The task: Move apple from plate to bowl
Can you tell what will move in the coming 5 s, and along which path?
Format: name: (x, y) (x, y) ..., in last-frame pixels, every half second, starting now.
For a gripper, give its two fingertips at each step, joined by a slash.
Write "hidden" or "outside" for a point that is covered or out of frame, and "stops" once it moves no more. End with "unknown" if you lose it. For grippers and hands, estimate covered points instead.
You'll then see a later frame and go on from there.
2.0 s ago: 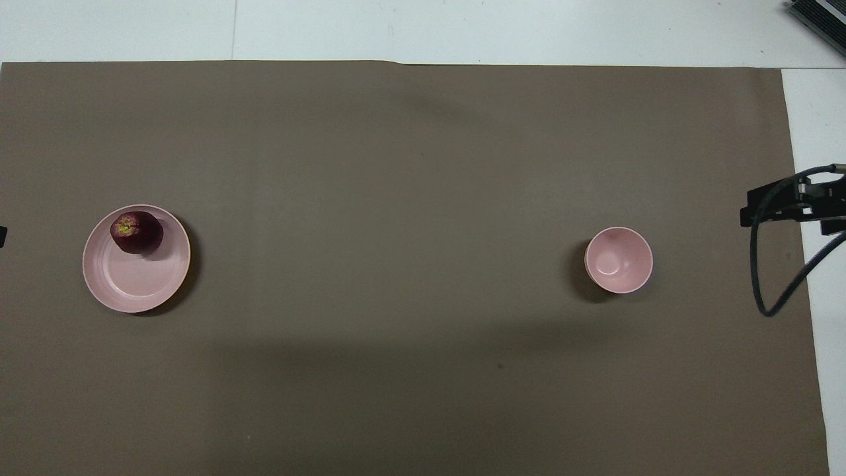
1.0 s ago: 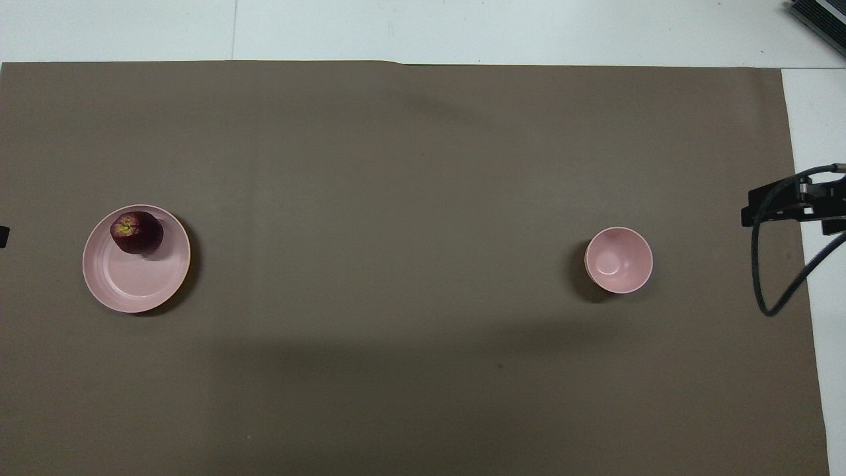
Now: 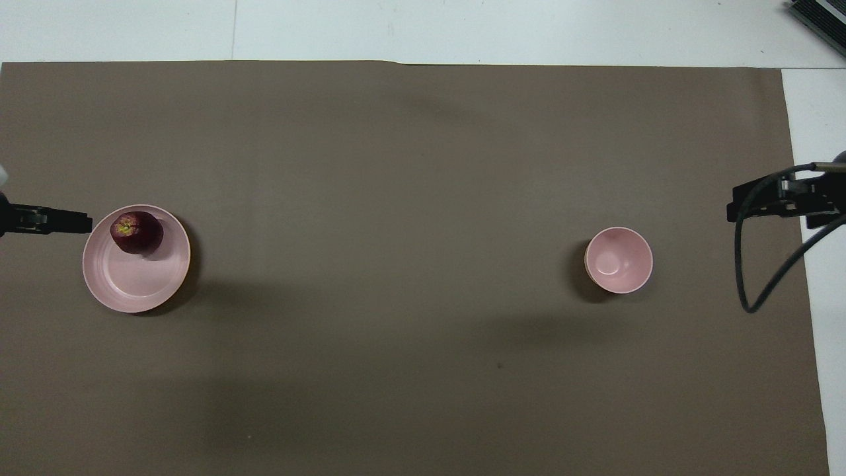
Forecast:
dark red apple: (136, 233) (136, 233) (136, 233) (138, 227) (150, 208) (213, 198) (283, 197) (327, 208) (343, 215) (351, 219) (356, 221)
robot's left gripper: (77, 224)/(13, 221) (132, 230)/(79, 226) (152, 235)/(104, 232) (142, 227)/(108, 225) (155, 207)/(122, 208) (236, 186)/(212, 195) (309, 194)/(284, 200) (343, 209)/(316, 215) (357, 214)/(330, 221) (364, 216)/(337, 222) (360, 206)/(319, 216)
robot's right gripper: (807, 220)/(734, 213) (722, 209)/(656, 203) (636, 222)/(580, 209) (563, 240)/(515, 216) (499, 250)/(460, 210) (430, 250)/(401, 199) (386, 250)/(366, 198) (373, 246)/(356, 193) (365, 246)/(349, 193) (354, 245)/(340, 202) (354, 245)/(342, 204)

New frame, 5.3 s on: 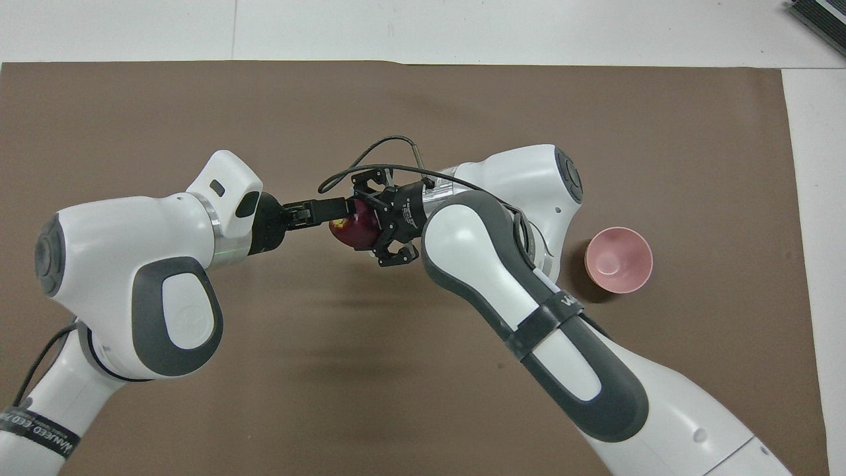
dark red apple: (356, 222) (402, 220) (499, 213) (565, 218) (619, 227) (621, 257) (619, 260) (614, 262) stops
robot's left gripper: (334, 206)/(291, 212) (235, 214)/(182, 209) (108, 184)/(40, 174) (19, 198)/outside (12, 208)/outside stops
robot's right gripper: (364, 248)/(349, 209) (447, 236)/(414, 209) (522, 212)/(481, 204) (586, 202)/(544, 208) (640, 217)/(601, 227) (633, 253)/(598, 263) (627, 259)/(593, 266) (633, 253)/(589, 262) (685, 220)/(633, 230) (749, 214)/(687, 214) (772, 214)/(706, 213)

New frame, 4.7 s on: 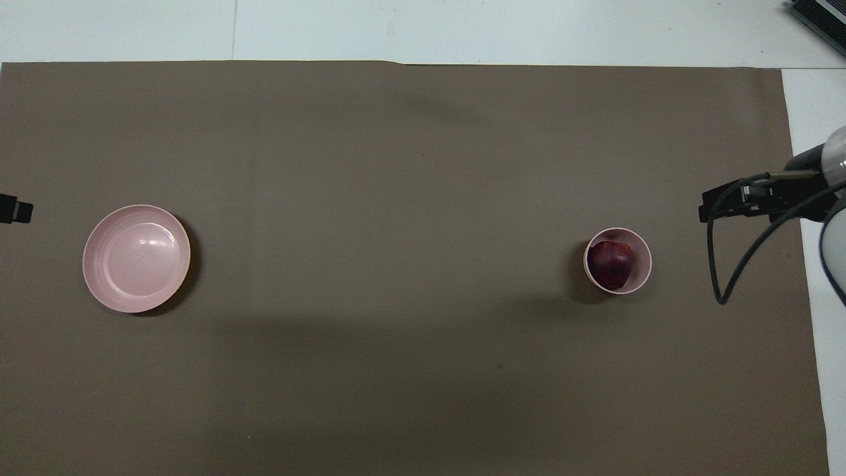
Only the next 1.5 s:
robot's left gripper: (15, 210)/outside (15, 210)/outside (21, 217)/outside (20, 233)/outside
robot's right gripper: (765, 215)/(701, 214) (776, 214)/(711, 213) (783, 219)/(717, 217) (788, 221)/(721, 219)

